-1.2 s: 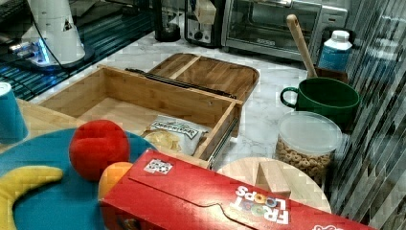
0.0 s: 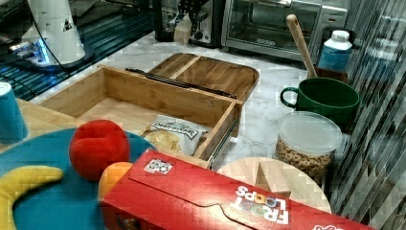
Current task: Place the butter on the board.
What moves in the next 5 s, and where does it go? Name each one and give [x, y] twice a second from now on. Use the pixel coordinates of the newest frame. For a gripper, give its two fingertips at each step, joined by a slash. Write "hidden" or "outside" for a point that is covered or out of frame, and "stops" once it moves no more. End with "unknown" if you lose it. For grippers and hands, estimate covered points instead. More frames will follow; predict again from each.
light wooden butter block: [183, 29] [185, 30] [189, 32] [196, 35] [197, 41] [193, 49] [187, 57] [185, 60] stops
black robot gripper: [178, 24]/[193, 30] [180, 25]/[195, 32] [184, 28]/[199, 34] [190, 32]/[204, 38] [190, 39]/[204, 45] [187, 47]/[199, 53] [181, 55]/[192, 62] [176, 54]/[198, 65] [176, 54]/[201, 65] stops

